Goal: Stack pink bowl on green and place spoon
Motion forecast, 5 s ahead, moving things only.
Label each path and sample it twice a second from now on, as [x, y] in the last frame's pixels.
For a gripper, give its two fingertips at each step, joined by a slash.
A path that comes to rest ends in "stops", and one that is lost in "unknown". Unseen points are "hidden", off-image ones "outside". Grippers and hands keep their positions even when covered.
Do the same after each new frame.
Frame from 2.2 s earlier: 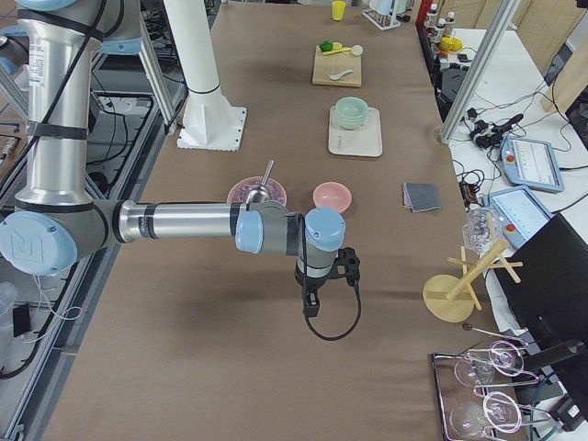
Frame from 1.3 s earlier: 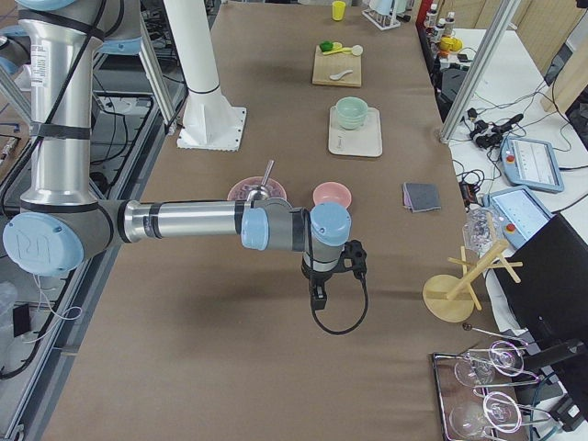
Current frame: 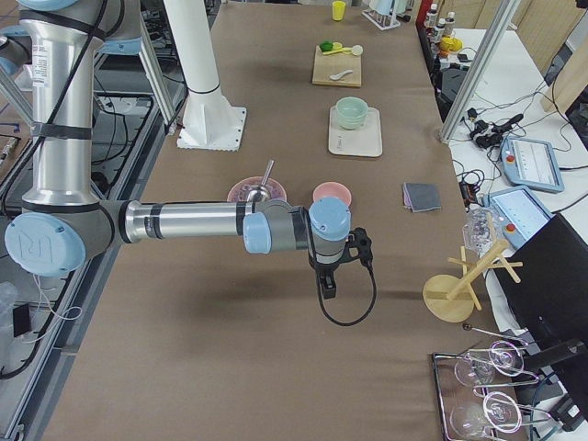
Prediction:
small pink bowl: [332, 198] [332, 198] [332, 198] [332, 197] [332, 196] [338, 177] [351, 142] [363, 106] [365, 97] [363, 96] [360, 98]
robot's left gripper: outside outside outside/[331, 2] outside/[331, 3] outside/[332, 4] [341, 16]/[343, 22] [345, 38]/[350, 45] [340, 57]/[348, 65] [337, 66]/[345, 74] stops
robot's right gripper: [319, 260]/[326, 291] [324, 242]/[329, 271] [330, 215]/[333, 239] [330, 198]/[333, 218] [332, 206]/[332, 215] [336, 199]/[336, 200] [355, 147]/[354, 148] [358, 112]/[357, 113] [355, 104]/[355, 104] [355, 104]/[354, 105] [351, 108]/[350, 108]

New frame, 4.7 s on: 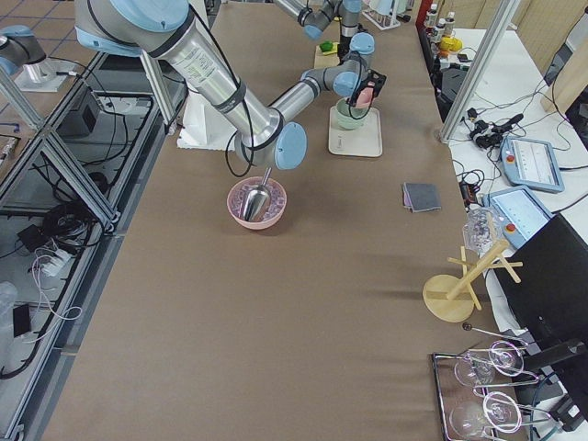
small pink bowl: [362, 96] [357, 100] [354, 102] stops
white spoon: hidden hidden hidden [338, 73] [343, 76] [352, 80] [357, 86] [360, 95] [362, 104] stops
robot's left gripper: [338, 69]/[344, 76] [339, 70]/[344, 76] [338, 71]/[343, 77] [340, 75]/[340, 76] [345, 76]/[346, 77] [360, 80]/[360, 80] [354, 88]/[356, 90] [351, 71]/[358, 75] [343, 40]/[342, 48] [334, 11]/[330, 20] [332, 3]/[327, 11]
robot's right gripper: [353, 106]/[353, 106] [349, 109]/[348, 109] [348, 105]/[345, 112] [354, 96]/[345, 113] [363, 102]/[354, 121] [371, 141]/[365, 163] [370, 162]/[365, 185] [369, 165]/[365, 189] [366, 219]/[369, 245] [358, 275]/[367, 304] [355, 284]/[364, 313]

